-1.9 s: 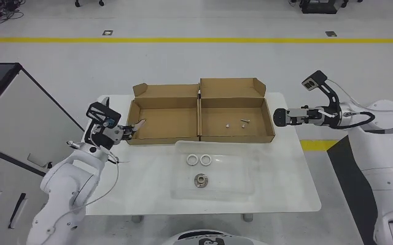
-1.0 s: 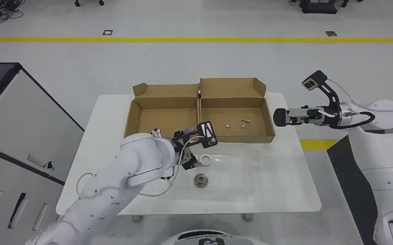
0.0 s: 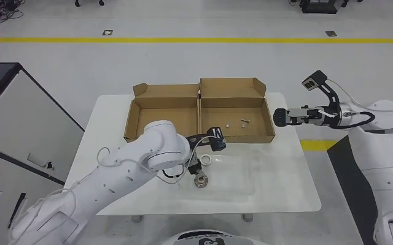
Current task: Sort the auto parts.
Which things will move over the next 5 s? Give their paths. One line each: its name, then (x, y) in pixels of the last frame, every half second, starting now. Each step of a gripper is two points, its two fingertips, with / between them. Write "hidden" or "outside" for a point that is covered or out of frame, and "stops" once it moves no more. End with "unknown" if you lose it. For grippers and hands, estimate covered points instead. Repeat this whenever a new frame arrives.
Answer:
robot's left gripper: (192, 139)/(202, 177) (193, 144)/(203, 180) (194, 147)/(202, 183) (196, 155)/(201, 183) (199, 161)/(202, 186) (200, 166)/(202, 187) (199, 168)/(201, 185) (199, 163)/(202, 181) (200, 165)/(203, 187) (199, 167)/(202, 185) (199, 168)/(201, 184)

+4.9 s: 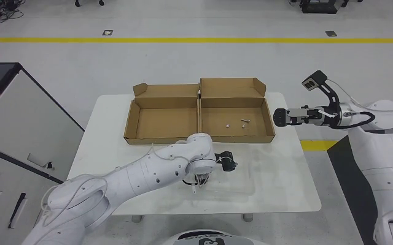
metal flange hub: (201, 180) (201, 179) (208, 176) (211, 174) (216, 158) (208, 146) (203, 140) (196, 135) (186, 133) (126, 113) (148, 104)
robot's left gripper: (200, 168)/(201, 184) (201, 174)/(201, 177) (207, 172)/(207, 175) (209, 171)/(209, 174) (214, 155)/(215, 158) (207, 145)/(208, 149) (201, 130)/(201, 134) (197, 131)/(195, 137) (194, 127)/(191, 133) (141, 107)/(134, 115) (147, 96)/(142, 103)

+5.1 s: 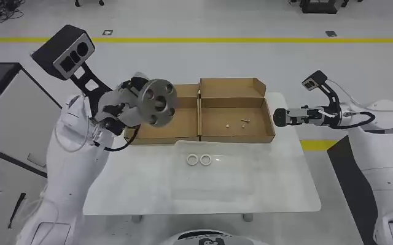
metal flange hub: (158, 103) (129, 93) (112, 73) (113, 78) (115, 83) (168, 76) (189, 82) (186, 90) (185, 102) (185, 117) (184, 119)
robot's left gripper: (160, 97)/(155, 104) (133, 87)/(127, 94) (116, 69)/(110, 76) (150, 84)/(146, 90) (119, 78)/(113, 85) (165, 67)/(162, 71) (192, 81)/(193, 82) (178, 89)/(180, 90) (182, 101)/(184, 102) (183, 115)/(184, 116) (182, 117)/(183, 118)

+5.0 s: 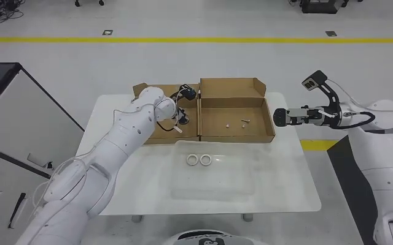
robot's left gripper: (182, 117)/(183, 118) (181, 120)/(184, 123) (172, 109)/(193, 127) (184, 93)/(203, 117) (200, 117)/(211, 153) (203, 120)/(212, 157) (212, 137)/(211, 174) (212, 149)/(209, 172) (209, 153)/(208, 167) (208, 154)/(207, 164) (207, 153)/(206, 162)

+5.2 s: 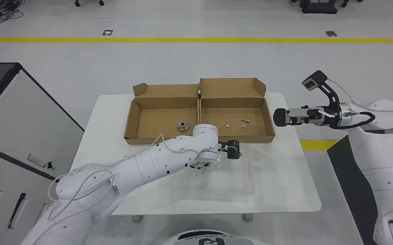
white ring: hidden hidden (210, 170) (211, 171) (210, 169) (212, 164) (219, 159) (225, 143) (228, 130) (221, 141) (219, 141)
robot's left gripper: (207, 153)/(206, 161) (207, 153)/(207, 165) (212, 155)/(210, 175) (210, 159)/(209, 173) (209, 163)/(208, 170) (215, 160)/(215, 160) (219, 152)/(218, 153) (230, 144)/(230, 144) (228, 123)/(228, 123) (227, 130)/(227, 130) (230, 132)/(230, 132)

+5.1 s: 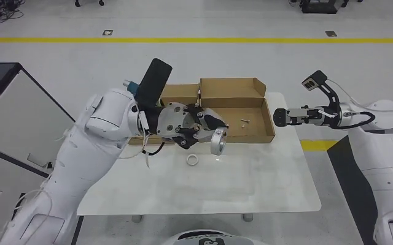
white ring: (219, 141) (170, 112) (127, 88) (102, 87) (95, 89) (127, 100) (140, 105) (142, 103) (193, 107) stops
robot's left gripper: (228, 129)/(228, 130) (167, 85)/(167, 85) (161, 83)/(160, 83) (153, 84)/(153, 85) (72, 65)/(71, 65) (161, 92)/(161, 92) (143, 88)/(143, 89) (144, 88)/(143, 89) (203, 101)/(203, 102) (202, 105)/(202, 105) (192, 101)/(192, 101)

